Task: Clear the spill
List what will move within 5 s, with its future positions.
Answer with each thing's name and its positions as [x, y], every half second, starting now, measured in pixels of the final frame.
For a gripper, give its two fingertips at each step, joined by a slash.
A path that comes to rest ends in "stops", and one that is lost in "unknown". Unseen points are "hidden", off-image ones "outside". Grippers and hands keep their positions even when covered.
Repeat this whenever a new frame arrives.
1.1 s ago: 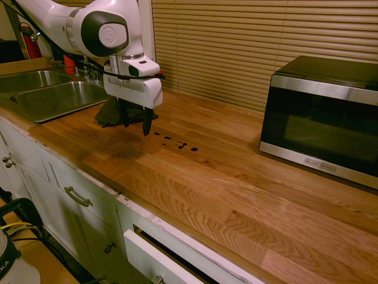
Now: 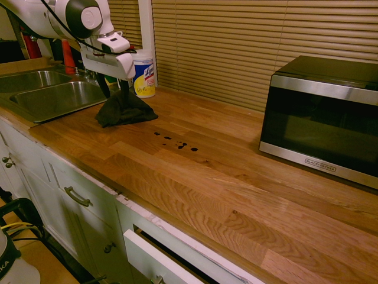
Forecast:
dark cloth: [125, 110] [125, 110] [125, 110] [125, 110] [125, 110] [127, 111] [135, 118] [151, 128] [170, 137] [189, 147] [190, 146]
gripper: [125, 100]/[109, 94] [120, 93]/[105, 88] [127, 100]/[114, 97] [125, 103]/[114, 101] [125, 104]/[118, 103] [127, 107]/[125, 107] [136, 115]/[135, 115] [156, 125]/[154, 124] [179, 136]/[177, 135] [199, 148]/[198, 146] [191, 140]/[189, 139]

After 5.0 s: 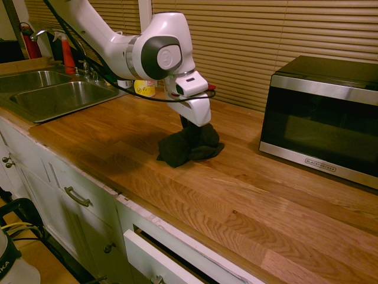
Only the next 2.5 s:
dark cloth: [190, 146] [179, 137] [148, 120] [132, 112] [126, 109] [125, 108]
gripper: [191, 140]/[189, 139] [167, 127]/[165, 126] [142, 109]/[140, 108] [125, 103]/[124, 102] [121, 100]/[119, 100] [118, 98]/[116, 97]

